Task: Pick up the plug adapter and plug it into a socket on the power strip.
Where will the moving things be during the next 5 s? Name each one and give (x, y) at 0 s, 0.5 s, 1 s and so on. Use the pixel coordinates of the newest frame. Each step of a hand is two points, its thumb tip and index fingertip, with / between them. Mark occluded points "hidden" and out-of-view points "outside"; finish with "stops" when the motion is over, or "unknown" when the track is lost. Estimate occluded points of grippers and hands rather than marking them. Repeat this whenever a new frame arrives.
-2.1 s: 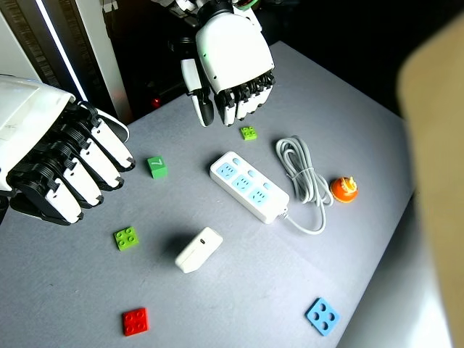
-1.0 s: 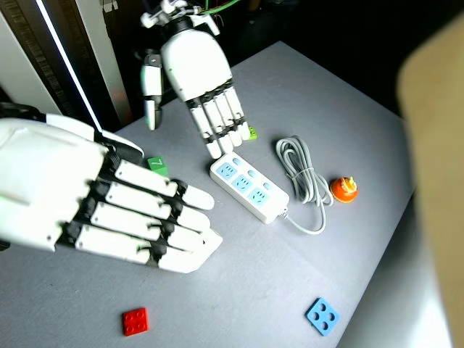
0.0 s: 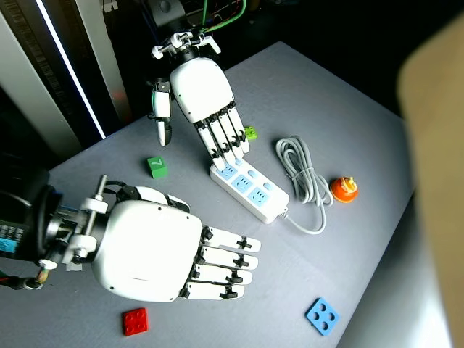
white plug adapter: hidden (199, 250) (199, 250) (199, 250) (199, 250) (198, 249) (197, 252) (209, 253) hidden hidden (236, 253)
left robot hand: (186, 210)/(258, 246) (189, 222)/(253, 258) (192, 225)/(252, 257) (194, 228)/(250, 259) (196, 230)/(248, 257) (193, 236)/(228, 256) (192, 241)/(214, 255) (201, 243)/(224, 256) (207, 245)/(231, 257) (221, 238)/(247, 249) (224, 218)/(251, 227)

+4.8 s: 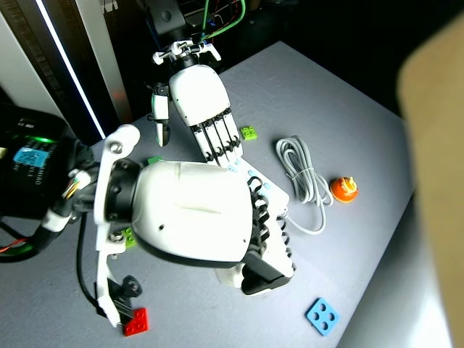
white plug adapter: (236, 253) hidden (229, 206) (238, 187) (246, 184) (253, 187) (259, 190) stops
left robot hand: (226, 231)/(252, 241) (221, 199)/(250, 206) (221, 189)/(248, 198) (230, 172)/(253, 183) (238, 172)/(260, 183) (246, 176)/(267, 187) (252, 179)/(273, 190) stops

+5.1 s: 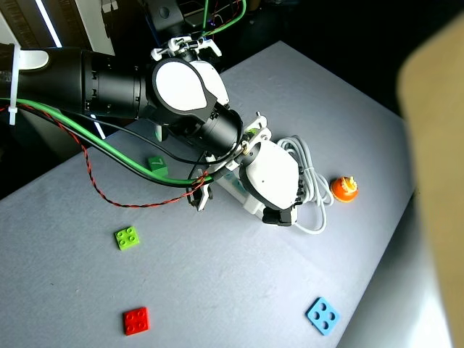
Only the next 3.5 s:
left robot hand: (254, 181)/(275, 191) (252, 182)/(273, 193) (247, 178)/(286, 194) (246, 171)/(293, 190) (244, 164)/(300, 187) (214, 154)/(283, 190) (168, 152)/(238, 201) (153, 157)/(194, 196)
right robot hand: (161, 140)/(216, 170) (162, 139)/(217, 170) (164, 138)/(218, 169) (170, 137)/(225, 166) (176, 136)/(232, 162) (185, 135)/(245, 160) (205, 136)/(261, 155) (227, 130)/(256, 132)

